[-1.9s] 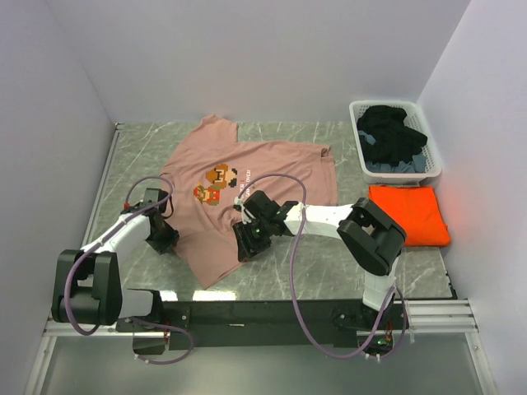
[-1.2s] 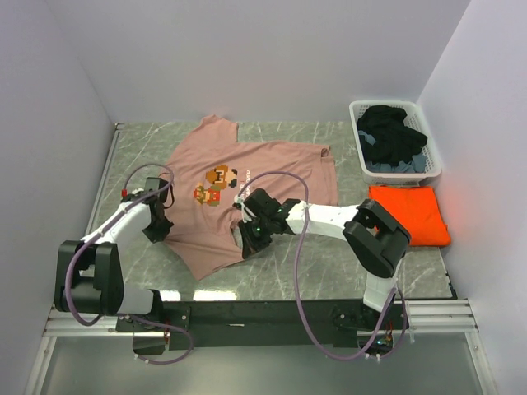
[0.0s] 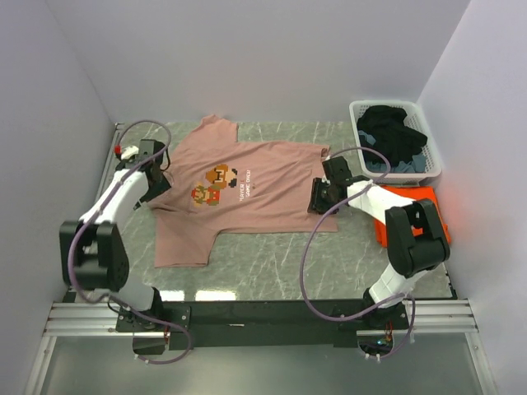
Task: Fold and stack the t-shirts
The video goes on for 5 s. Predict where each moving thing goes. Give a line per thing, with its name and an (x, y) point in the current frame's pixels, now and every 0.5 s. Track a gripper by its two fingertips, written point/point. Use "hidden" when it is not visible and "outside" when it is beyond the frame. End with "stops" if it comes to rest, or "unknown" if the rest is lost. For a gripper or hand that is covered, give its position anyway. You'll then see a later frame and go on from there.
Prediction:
robot's left gripper: (139, 206)/(158, 194) (176, 224)/(190, 218) (186, 203)/(200, 196) (167, 217)/(185, 205) (166, 242)/(181, 232) (175, 236)/(176, 236) (155, 221)/(155, 221) (154, 225)/(154, 225) (154, 224)/(154, 224) (154, 224)/(154, 224) (153, 217)/(153, 217)
robot's right gripper: (309, 211)/(318, 212) (308, 208)/(317, 210) (307, 194)/(316, 197) (312, 197)/(328, 202) (317, 219)/(335, 223) (320, 219)/(337, 223) (324, 210)/(339, 216) (330, 208)/(337, 212) (330, 210)/(335, 212) (334, 211)/(334, 211) (344, 210)/(344, 210)

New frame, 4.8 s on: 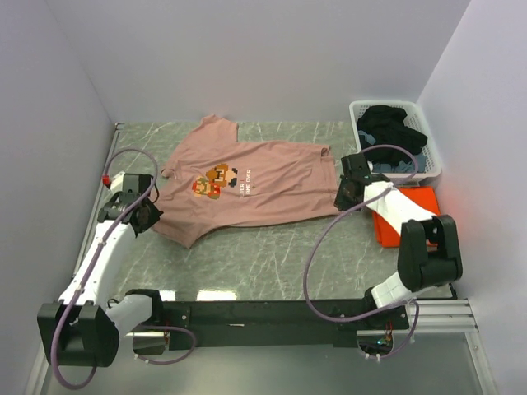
pink printed t-shirt: (237, 183) (241, 188) (244, 192) (244, 193) (244, 193) (244, 193) (244, 193) (244, 193) (229, 156) (208, 148) (222, 199)
robot's left gripper: (152, 219)/(152, 219) (155, 222)/(155, 222) (156, 224)/(156, 224) (157, 224)/(157, 224) (160, 224)/(160, 224) (163, 223)/(163, 223) (163, 223)/(163, 223) (159, 223)/(159, 223) (117, 147)/(117, 147) (27, 109)/(27, 109) (1, 83)/(1, 83)
robot's right gripper: (341, 208)/(341, 208) (346, 235)/(346, 235) (346, 241)/(351, 245) (340, 249)/(352, 257) (333, 239)/(345, 249) (332, 242)/(344, 252) (336, 246)/(341, 250) (339, 248)/(339, 248) (352, 151)/(352, 151) (396, 120)/(396, 120) (405, 138)/(405, 138)

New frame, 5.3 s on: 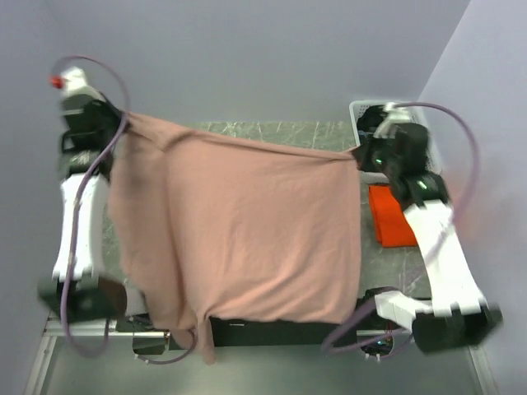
pink printed t-shirt: (232, 230) (234, 232) (234, 218) (234, 219) (234, 222) (233, 226) (233, 229) stops
robot's left gripper: (123, 113)/(123, 113) (165, 152)/(165, 152) (162, 128)/(162, 128) (164, 137)/(164, 137) (158, 143)/(158, 143) (161, 170)/(161, 170) (155, 179)/(155, 179) (166, 224)/(166, 224) (160, 213)/(160, 213) (165, 228)/(165, 228) (143, 226)/(157, 204)
robot's right gripper: (355, 152)/(355, 152) (325, 172)/(325, 172) (323, 150)/(323, 150) (321, 151)/(321, 151) (322, 158)/(322, 158) (325, 164)/(325, 164) (328, 169)/(328, 169) (328, 182)/(328, 182) (329, 184)/(329, 184) (328, 192)/(329, 193) (319, 175)/(330, 179)

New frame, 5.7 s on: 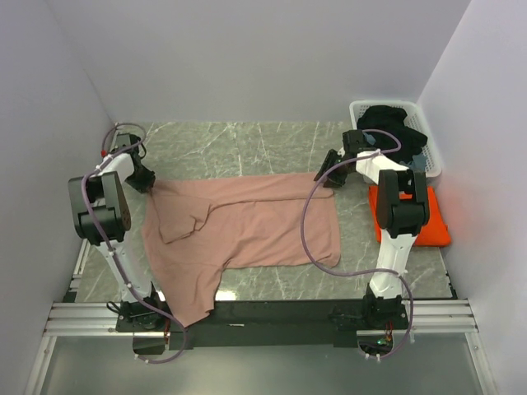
pink printed t-shirt: (232, 230) (229, 223) (225, 216) (223, 211) (223, 211) (223, 211) (223, 211) (225, 212) (229, 218) stops
robot's left gripper: (147, 191)/(151, 187) (145, 171)/(150, 166) (129, 173)/(145, 153) (164, 219)/(185, 205) (160, 224)/(180, 211) (144, 229)/(162, 215) (139, 236)/(155, 222) (136, 237)/(151, 223) (131, 235)/(148, 217) (139, 251)/(153, 235) (144, 251)/(153, 241)
robot's right gripper: (315, 180)/(323, 185) (313, 157)/(321, 162) (325, 169)/(335, 175) (313, 243)/(323, 245) (309, 259)/(319, 259) (307, 255)/(316, 256) (318, 253)/(318, 253) (333, 250)/(333, 250) (339, 261)/(339, 261) (336, 257)/(336, 257) (334, 253)/(334, 253)

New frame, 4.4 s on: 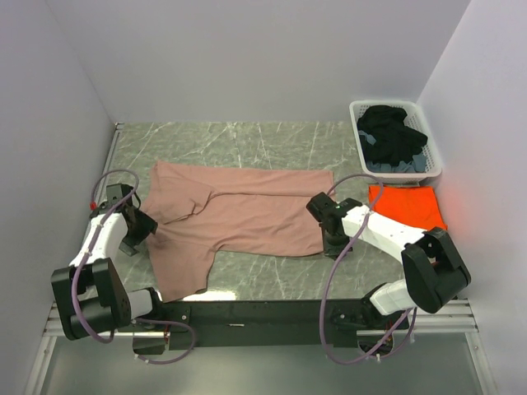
pink printed t-shirt: (229, 218) (229, 218) (229, 218) (229, 218) (228, 219) (226, 221) (226, 221) (226, 220) (226, 210) (226, 205) (226, 205)
robot's left gripper: (138, 250)/(153, 233) (144, 251)/(153, 240) (144, 250)/(155, 239) (148, 247)/(150, 244) (135, 250)/(136, 248) (124, 248)/(137, 229) (154, 202)/(169, 188) (165, 191)/(177, 181) (163, 176)/(177, 163) (177, 169)/(191, 164) (190, 192)/(198, 192)
robot's right gripper: (337, 258)/(337, 258) (334, 253)/(334, 253) (333, 253)/(333, 253) (333, 252)/(333, 252) (336, 252)/(336, 252) (327, 238)/(340, 241) (315, 205)/(323, 209) (308, 184)/(313, 189) (304, 156)/(309, 160) (311, 158)/(319, 163) (300, 216)/(310, 219)

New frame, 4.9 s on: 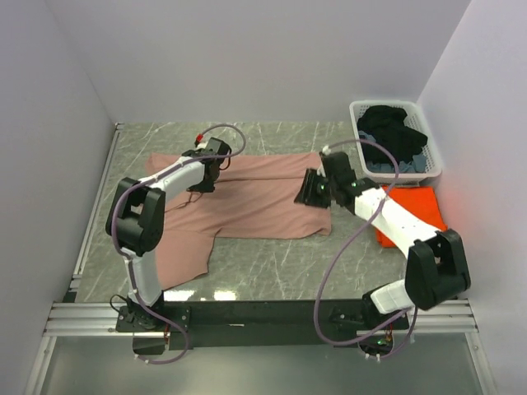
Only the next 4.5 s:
robot's left gripper: (192, 190)/(201, 191) (193, 196)/(201, 196) (193, 198)/(200, 199) (196, 198)/(196, 198) (200, 195)/(200, 195) (209, 194)/(209, 194) (207, 206)/(213, 206) (158, 207)/(170, 198) (167, 210)/(171, 207) (158, 211)/(160, 209)
robot's right gripper: (296, 201)/(305, 203) (303, 219)/(312, 221) (305, 223)/(314, 225) stops

